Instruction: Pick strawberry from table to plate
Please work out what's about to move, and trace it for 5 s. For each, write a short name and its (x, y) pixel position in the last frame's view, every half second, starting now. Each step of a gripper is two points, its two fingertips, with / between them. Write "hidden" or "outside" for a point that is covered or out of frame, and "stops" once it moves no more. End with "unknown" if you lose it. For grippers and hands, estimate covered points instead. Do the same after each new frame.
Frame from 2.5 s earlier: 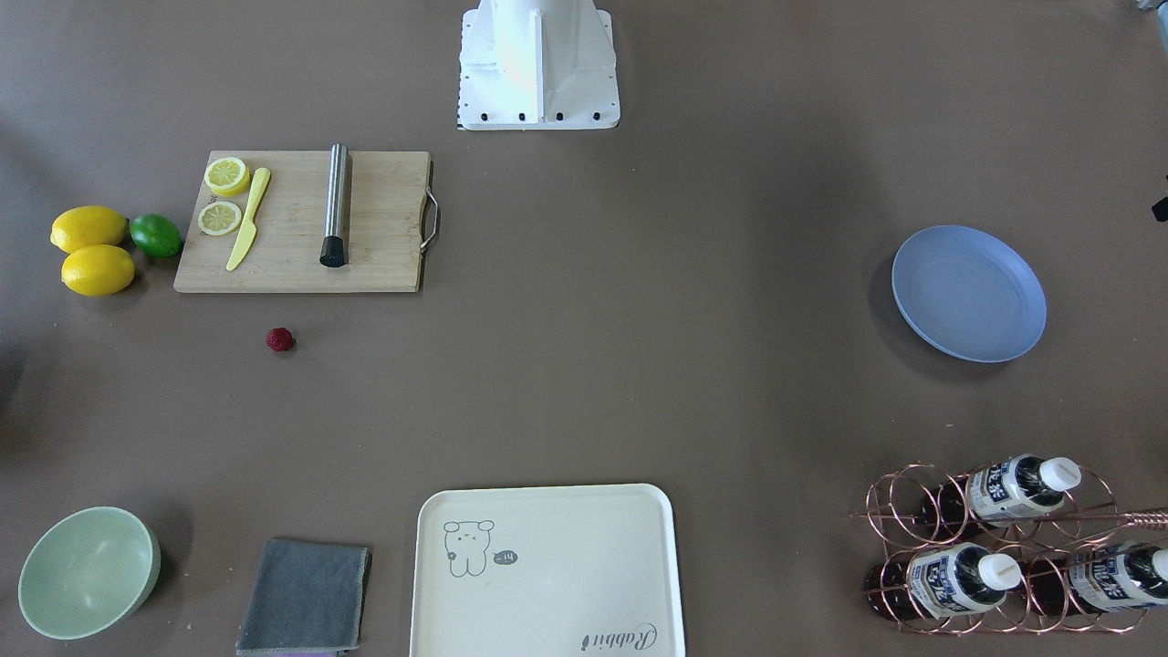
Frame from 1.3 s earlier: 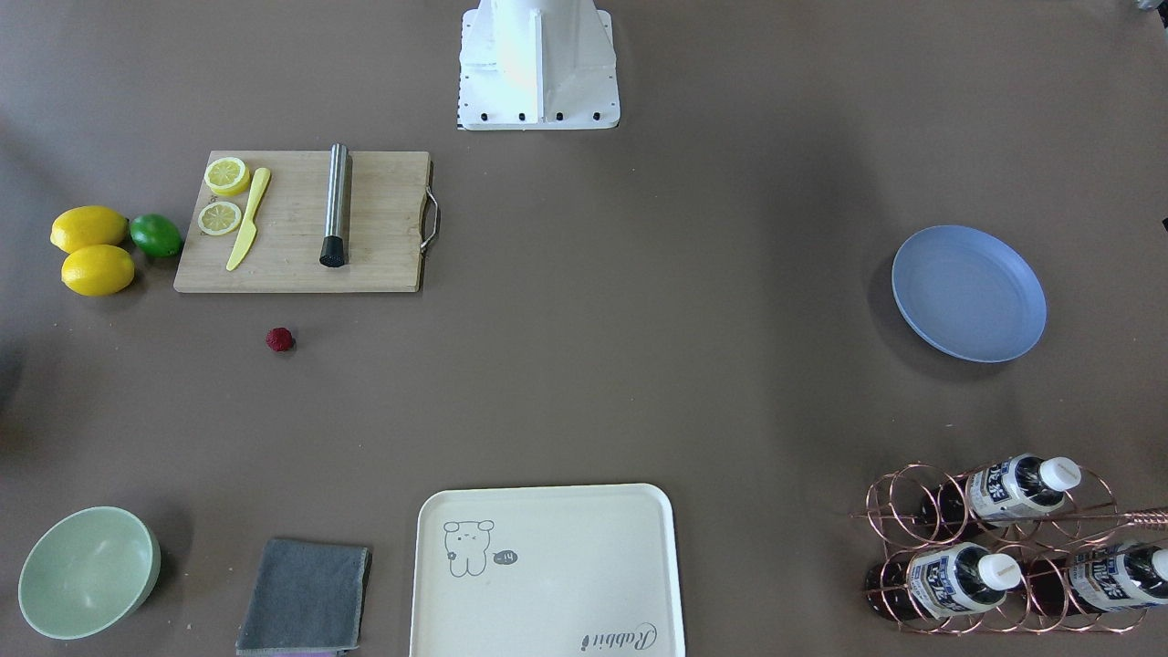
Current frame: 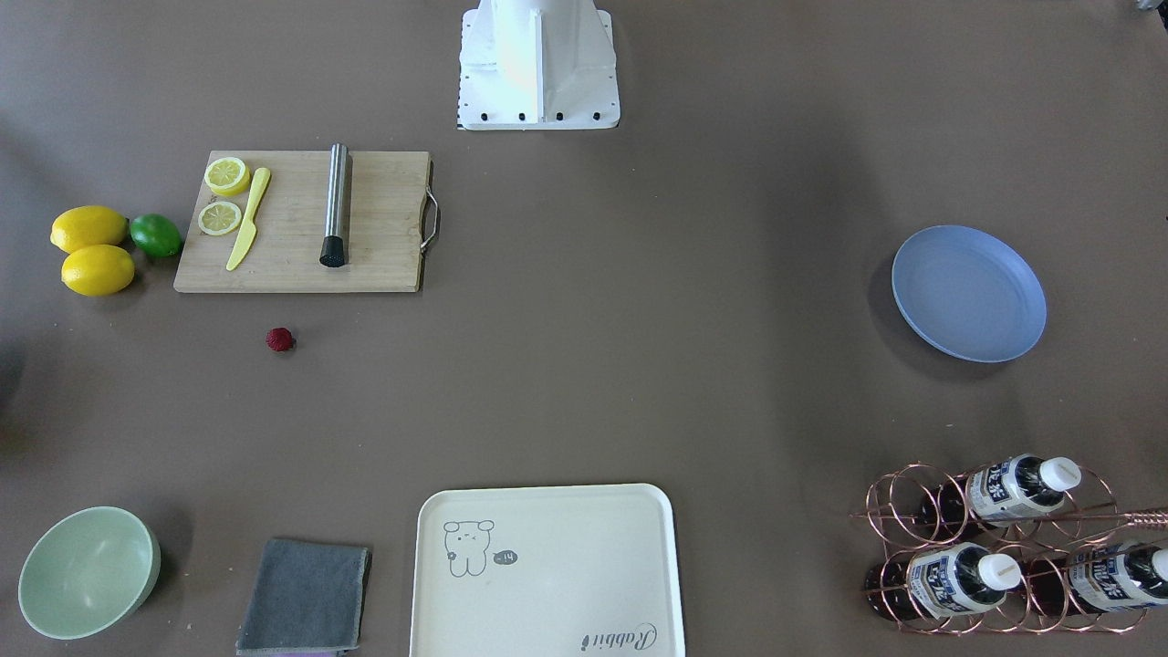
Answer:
blue plate: (969, 294) (969, 294) (969, 294) (969, 294) (969, 294) (969, 294) (969, 294) (969, 294) (956, 301) (879, 299) (752, 289)
robot's left gripper: outside outside outside outside/(1142, 232) (1139, 278)/(1081, 273) (1092, 306)/(1037, 301) (1060, 311)/(1014, 307) (1047, 312)/(1018, 310) (1030, 311)/(1027, 311) (997, 303)/(994, 303) (869, 304)/(867, 304)
robot's right gripper: outside outside outside outside outside outside outside outside outside outside (12, 304)/outside

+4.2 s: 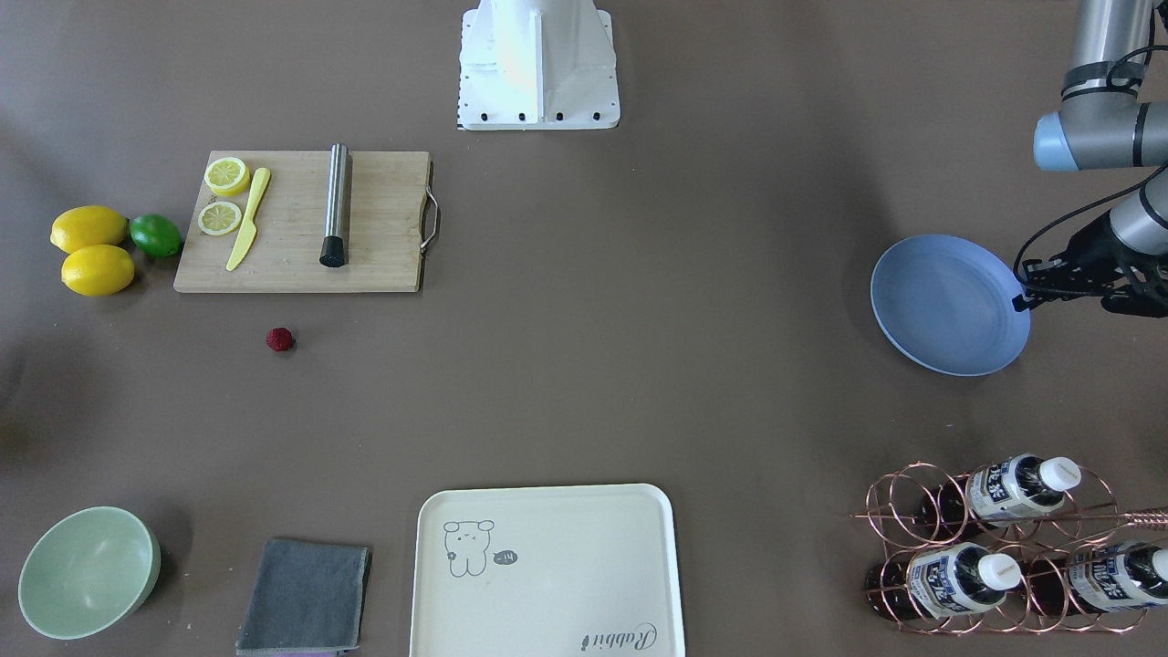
blue plate: (951, 305) (824, 295) (698, 285) (572, 275) (543, 266) (527, 259) stops
red strawberry: (279, 339) (279, 339) (279, 339) (279, 339) (279, 339) (280, 339) (281, 339) (282, 339) (319, 330) (371, 317) (432, 294)
robot's left gripper: (1020, 308)/(1016, 308) (964, 304)/(961, 303) (780, 301)/(778, 300) (641, 275)/(639, 274) (605, 260)/(602, 260) (599, 257)/(595, 257) (629, 265)/(582, 258) (637, 270)/(586, 263) (641, 273)/(589, 266) (703, 295)/(649, 288) (826, 326)/(768, 314)
robot's right gripper: outside outside (57, 301)/outside (183, 304)/(112, 317) (278, 307)/(212, 316) (311, 322)/(247, 330) (311, 334)/(257, 340) (303, 337)/(267, 341) (302, 338)/(280, 341) (388, 315)/(366, 317) (506, 263)/(485, 265)

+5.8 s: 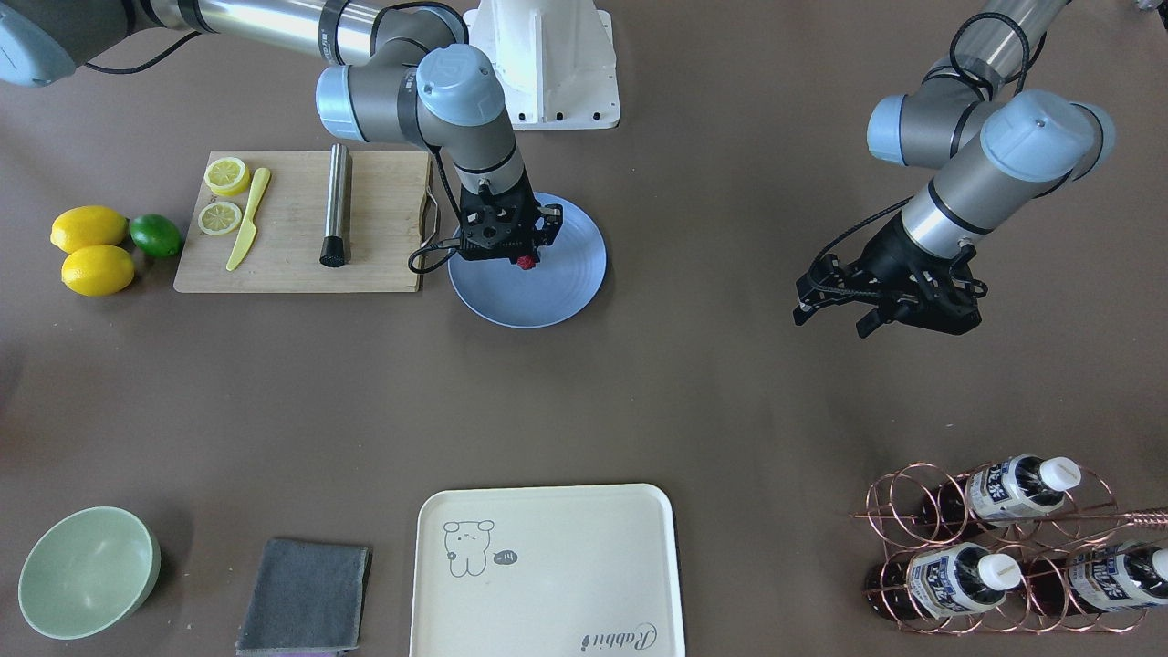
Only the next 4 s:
robot's left gripper: (856, 334)/(797, 322) (856, 334)/(798, 322) (872, 337)/(813, 326) (1010, 342)/(943, 332) outside/(1143, 291) outside outside outside outside
robot's right gripper: (538, 259)/(518, 261) (539, 259)/(512, 261) (529, 256)/(469, 261) (315, 296)/(244, 308) outside outside outside stops

